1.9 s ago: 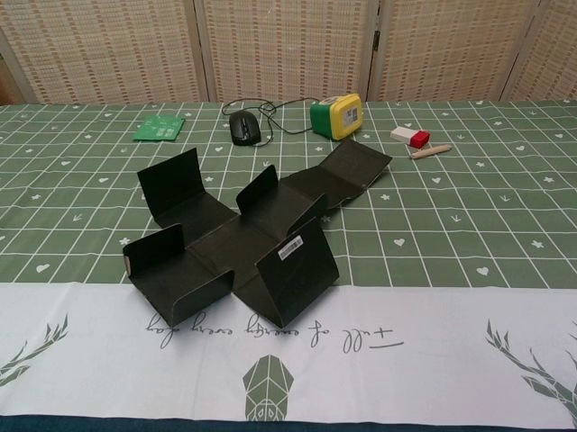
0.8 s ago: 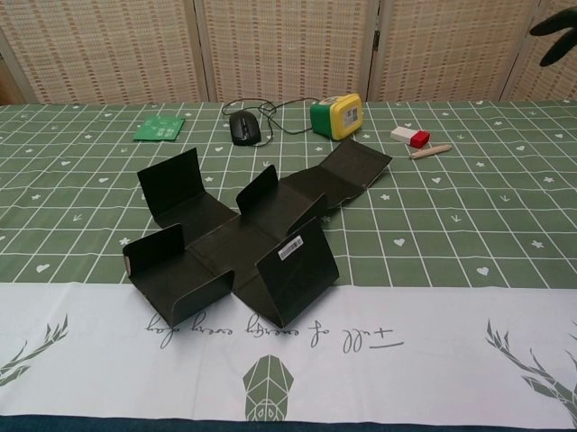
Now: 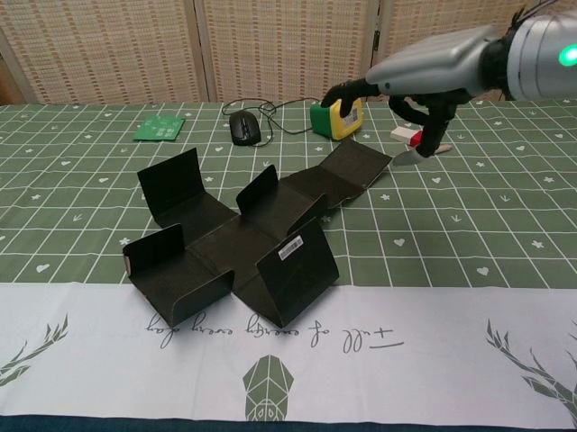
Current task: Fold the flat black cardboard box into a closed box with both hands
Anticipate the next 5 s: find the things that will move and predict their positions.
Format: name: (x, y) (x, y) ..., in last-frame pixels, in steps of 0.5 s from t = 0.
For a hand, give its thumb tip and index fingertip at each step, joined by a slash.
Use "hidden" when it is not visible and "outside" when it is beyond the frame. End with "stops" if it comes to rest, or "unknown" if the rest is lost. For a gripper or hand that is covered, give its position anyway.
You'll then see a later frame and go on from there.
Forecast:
black cardboard box: (255, 234) (255, 234) (258, 236) (258, 236) (261, 238) (275, 244) (284, 247) (284, 247) (284, 247) (281, 244) (263, 233)
left robot hand: outside outside outside outside outside outside (0, 189)/(41, 106) (63, 210)/(111, 130) (145, 234)/(191, 160) (163, 235)/(202, 165) (142, 210)/(173, 144)
right robot hand: (392, 162)/(322, 105) (323, 186)/(275, 167) (362, 211)/(313, 194) (344, 205)/(295, 186) (339, 213)/(289, 195) (358, 237)/(304, 220) (389, 168)/(334, 145) (421, 121)/(365, 94) (440, 127)/(382, 100) (447, 129)/(390, 102) (445, 129)/(389, 101)

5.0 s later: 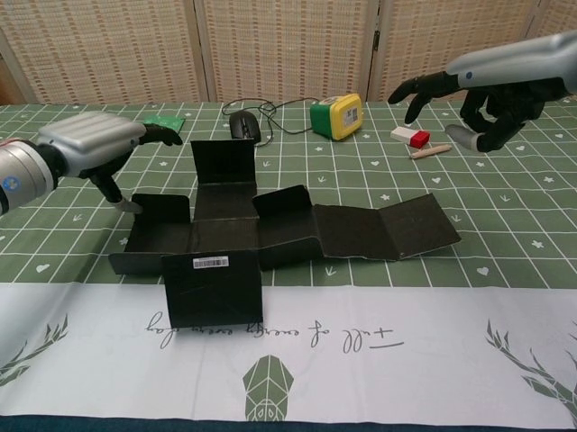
left robot hand: (142, 210)/(173, 144) (73, 169)/(101, 92) (12, 167)/(42, 79) (0, 166)/(18, 77) (0, 172)/(22, 83) (0, 176)/(26, 88) (0, 178)/(26, 90) (0, 188)/(32, 102) (43, 218)/(91, 136) (89, 244)/(142, 161) (122, 258)/(174, 173)
right robot hand: (445, 129)/(389, 101) (447, 177)/(384, 115) (407, 221)/(347, 162) (380, 239)/(325, 185) (371, 257)/(317, 195) (366, 265)/(315, 197) (367, 269)/(318, 202) (363, 259)/(317, 194) (369, 254)/(321, 190) (374, 254)/(323, 191) (372, 258)/(321, 193)

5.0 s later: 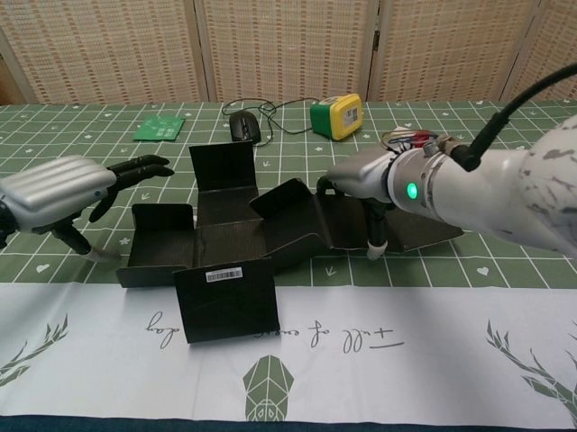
black cardboard box: (268, 236) (266, 237) (259, 234) (251, 246) (242, 254) (236, 259) (229, 258) (221, 254) (215, 243) (200, 233) (174, 212)
left robot hand: (122, 258)/(174, 173) (132, 264)/(186, 181) (142, 257)/(189, 155) (151, 257)/(195, 154) (165, 273)/(210, 168) (171, 282)/(213, 183) (173, 290)/(210, 195) (174, 296)/(199, 203) (174, 290)/(195, 204) (162, 273)/(181, 196) (139, 233)/(156, 168)
right robot hand: (372, 258)/(321, 193) (372, 259)/(320, 195) (363, 240)/(304, 177) (341, 222)/(269, 171) (331, 214)/(244, 177) (324, 214)/(228, 182) (312, 211)/(211, 181) (295, 207)/(193, 180) (285, 198)/(186, 159) (296, 188)/(204, 123) (343, 176)/(264, 77)

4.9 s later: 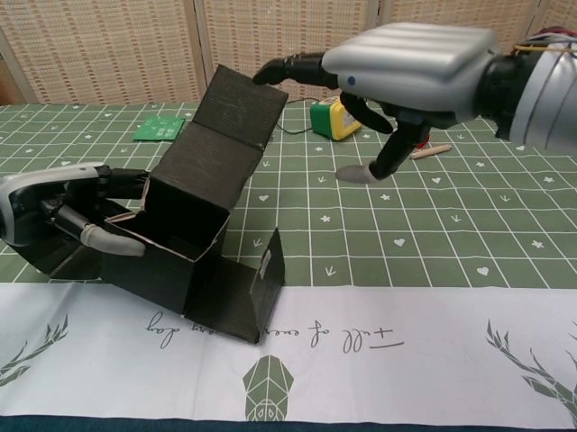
black cardboard box: (179, 226) (157, 158) (153, 114) (151, 112) (149, 122) (152, 168) (155, 206) (151, 220) (157, 233) (165, 246) (171, 253)
left robot hand: (144, 249)/(162, 181) (116, 169)/(132, 118) (107, 104)/(124, 77) (104, 99)/(122, 74) (105, 110)/(124, 82) (120, 174)/(143, 129) (130, 231)/(152, 169) (132, 266)/(153, 196) (130, 286)/(155, 209) (130, 300)/(158, 217) (132, 306)/(163, 220)
right robot hand: (335, 175)/(254, 80) (375, 181)/(301, 63) (323, 178)/(273, 29) (291, 178)/(241, 14) (252, 175)/(195, 4) (215, 198)/(139, 58) (208, 236)/(118, 123) (202, 261)/(103, 160) (205, 269)/(105, 170) (208, 277)/(107, 185) (212, 288)/(130, 224)

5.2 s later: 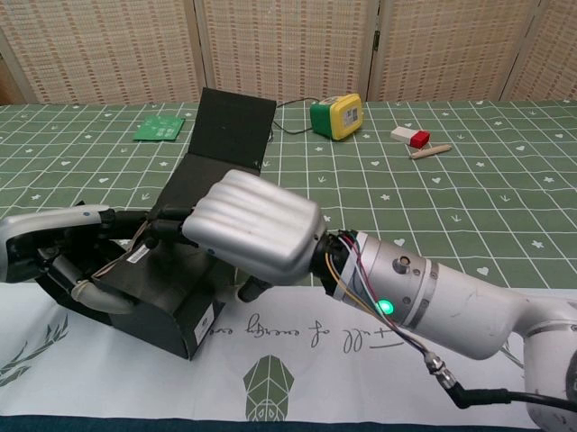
black cardboard box: (172, 254) (177, 257) (179, 257) (180, 257) (182, 258) (186, 261) (189, 258) (188, 256) (188, 256) (186, 244) (183, 237)
left robot hand: (133, 307)/(164, 220) (135, 312)/(168, 221) (139, 314)/(171, 221) (139, 317)/(175, 220) (140, 314)/(178, 216) (144, 310)/(184, 212) (146, 307)/(186, 207) (129, 304)/(175, 204) (106, 278)/(147, 182) (91, 263)/(130, 172) (85, 257)/(123, 170)
right robot hand: (215, 293)/(144, 245) (218, 294)/(155, 253) (222, 291)/(157, 254) (224, 296)/(169, 270) (224, 297)/(174, 275) (228, 295)/(174, 268) (251, 285)/(148, 217) (293, 295)/(221, 185) (272, 322)/(240, 215) (242, 283)/(234, 193) (239, 253)/(233, 169)

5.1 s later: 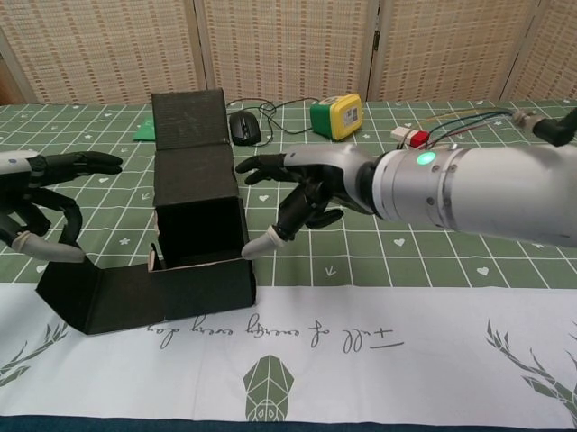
black cardboard box: (182, 237) (182, 237) (177, 239) (202, 180) (232, 105) (220, 82) (217, 109) (214, 138) (216, 170) (227, 201) (230, 236)
left robot hand: (84, 257)/(122, 169) (86, 257)/(125, 167) (76, 250)/(114, 164) (48, 204)/(67, 123) (34, 152)/(24, 74) (98, 141)/(78, 57) (119, 120)/(127, 30) (130, 144)/(153, 42) (150, 191)/(185, 116) (171, 237)/(206, 196) (170, 301)/(212, 243)
right robot hand: (243, 254)/(235, 169) (253, 293)/(246, 200) (217, 290)/(225, 195) (235, 224)/(257, 145) (262, 148)/(301, 79) (252, 124)/(298, 62) (238, 160)/(282, 91) (231, 192)/(270, 121) (233, 226)/(264, 149) (244, 259)/(269, 178) (252, 290)/(267, 201)

